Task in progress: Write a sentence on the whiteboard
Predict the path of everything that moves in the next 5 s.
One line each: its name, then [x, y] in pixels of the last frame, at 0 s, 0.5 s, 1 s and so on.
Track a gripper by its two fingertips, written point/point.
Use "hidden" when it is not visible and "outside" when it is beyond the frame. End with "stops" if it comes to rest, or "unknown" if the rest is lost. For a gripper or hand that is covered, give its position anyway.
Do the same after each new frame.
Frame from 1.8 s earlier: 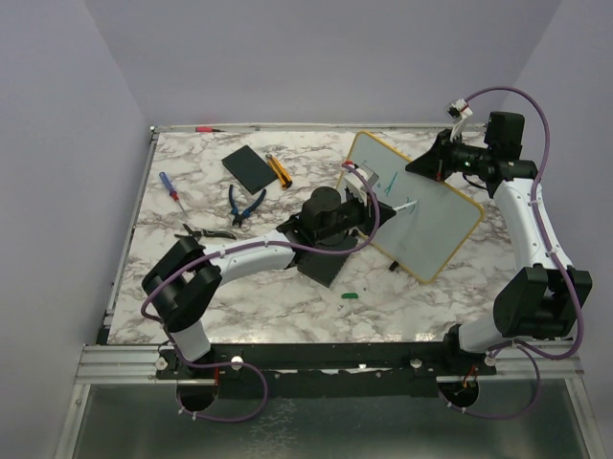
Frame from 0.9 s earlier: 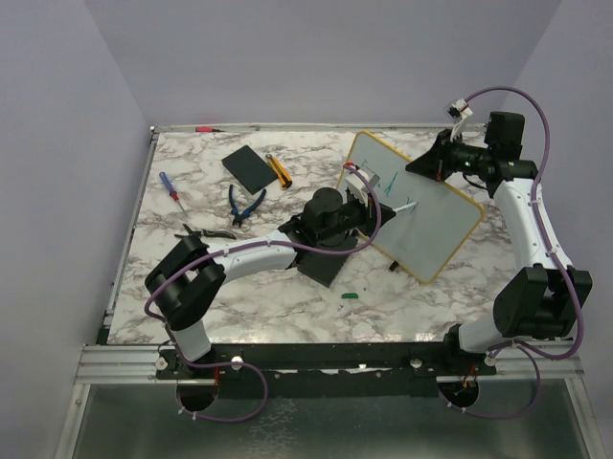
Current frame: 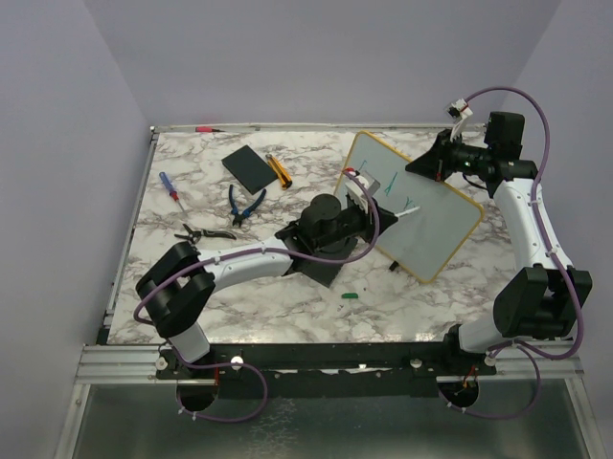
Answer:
white marker pen: [405, 212] [409, 215] [413, 208] [408, 218] [404, 224] [404, 221] [408, 217] [408, 222] [405, 227] stops
robot's left gripper: [395, 215]/[396, 216] [398, 218]/[400, 219] [403, 210]/[404, 211] [399, 217]/[400, 218] [394, 226]/[395, 227] [395, 222]/[396, 223] [399, 219]/[400, 220] [401, 225]/[402, 226] [396, 229]/[397, 231] [394, 230]/[395, 231] [393, 224]/[395, 226]

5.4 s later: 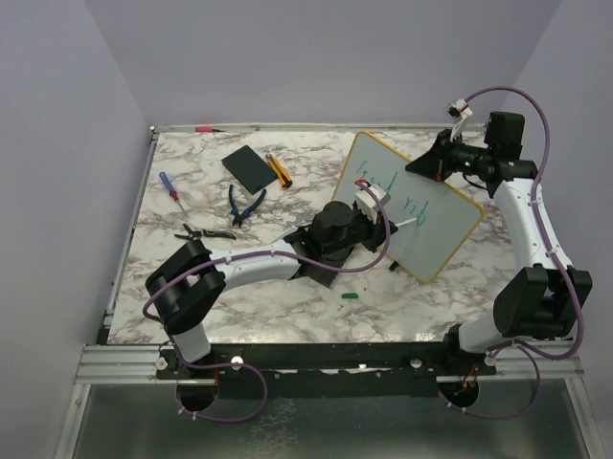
white marker pen: [404, 223] [415, 225] [417, 226] [420, 226] [420, 225] [416, 226] [412, 229] [411, 230] [412, 230] [423, 230] [421, 230]
robot's left gripper: [396, 225]/[397, 227] [405, 227]/[406, 229] [406, 228]/[408, 229] [410, 228]/[411, 229] [410, 226]/[411, 228] [406, 224]/[407, 225] [401, 231]/[402, 232] [402, 231]/[403, 232] [403, 232]/[405, 233] [412, 232]/[413, 234] [410, 232]/[412, 234]

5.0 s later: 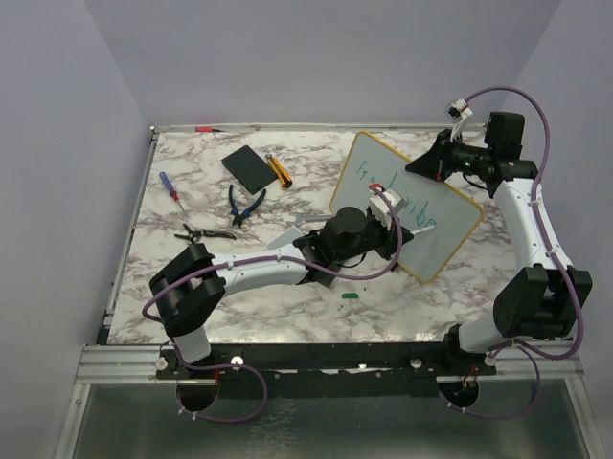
robot's left gripper: [410, 232]/[412, 234] [407, 232]/[408, 234] [404, 231]/[406, 232] [404, 233]/[405, 234] [405, 237]/[407, 238] [409, 236]/[411, 237] [422, 228]/[424, 230] [422, 231]/[424, 232] [417, 234]/[418, 235] [414, 235]/[415, 236] [417, 241]/[418, 242]

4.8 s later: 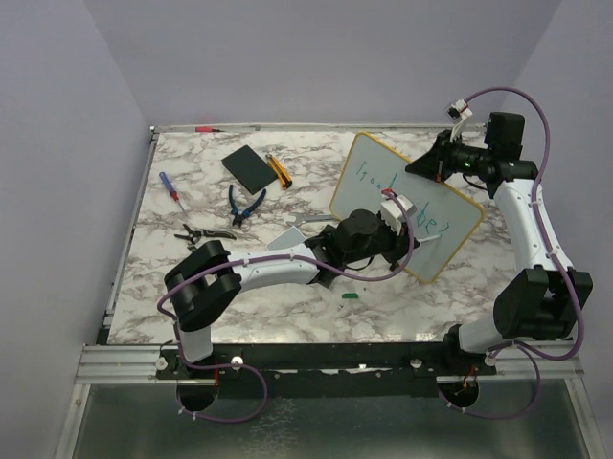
white marker pen: [425, 239] [422, 239] [418, 240] [423, 245] [428, 250] [424, 248] [409, 242] [386, 235] [342, 223] [342, 219] [348, 217]
robot's left gripper: [417, 240]/[418, 242] [415, 242]/[416, 243] [410, 241]/[411, 242] [412, 242]/[414, 244] [420, 251]/[421, 252] [421, 249]/[422, 251] [414, 249]/[415, 251] [373, 230]/[374, 231] [333, 224]/[334, 225] [342, 221]/[343, 222] [343, 218]/[345, 219]

